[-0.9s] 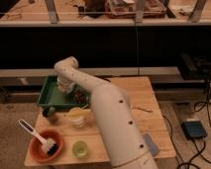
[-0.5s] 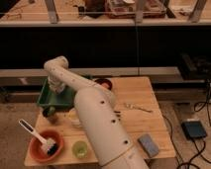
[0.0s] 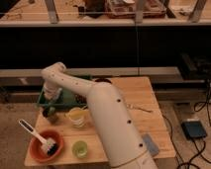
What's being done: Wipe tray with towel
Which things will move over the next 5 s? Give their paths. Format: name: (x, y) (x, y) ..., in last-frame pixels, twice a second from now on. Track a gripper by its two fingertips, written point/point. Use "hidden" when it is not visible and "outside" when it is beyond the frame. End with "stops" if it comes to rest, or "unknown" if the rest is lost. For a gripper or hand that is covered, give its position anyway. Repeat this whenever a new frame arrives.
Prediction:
gray towel: (55, 95) (65, 97) (67, 94) (59, 92) (55, 97) (63, 96) (67, 93) (59, 91) (56, 96) (62, 95) (68, 90)
robot's right gripper: (51, 98)/(50, 99) (60, 101)/(60, 102) (65, 94)/(65, 95) (53, 93)/(53, 94) (48, 101)/(47, 102) (58, 100)/(58, 101) (62, 93)/(62, 94) (54, 91)/(54, 92) (50, 100)/(49, 101) (62, 98)/(61, 99) (65, 91)/(65, 92)

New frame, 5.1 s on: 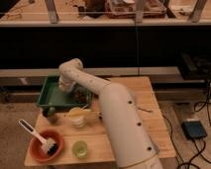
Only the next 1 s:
gray towel: (70, 89) (55, 88) (52, 97)
robot's right gripper: (64, 90)/(63, 91) (51, 91)/(50, 91) (47, 101)/(46, 102)

